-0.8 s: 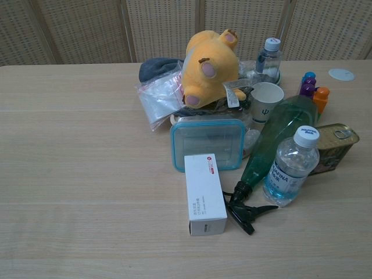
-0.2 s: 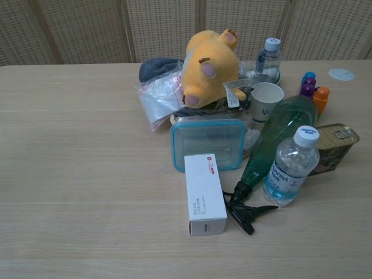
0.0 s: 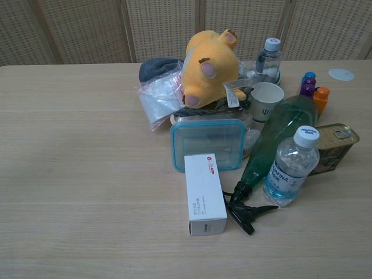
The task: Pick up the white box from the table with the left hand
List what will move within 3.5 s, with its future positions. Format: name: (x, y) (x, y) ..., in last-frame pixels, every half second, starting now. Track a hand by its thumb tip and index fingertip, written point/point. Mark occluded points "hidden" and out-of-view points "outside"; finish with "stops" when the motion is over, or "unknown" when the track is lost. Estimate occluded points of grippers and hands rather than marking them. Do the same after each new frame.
white cardboard box: (205, 195) (205, 195) (205, 195) (205, 195) (205, 195) (196, 197) (192, 194) (179, 127)
five-fingered robot hand: outside (42, 166)/(122, 106) (85, 185)/(169, 141) (134, 200)/(216, 168) (170, 213)/(250, 187) (178, 215)/(238, 194) (178, 208)/(224, 188) (164, 146)/(214, 121)

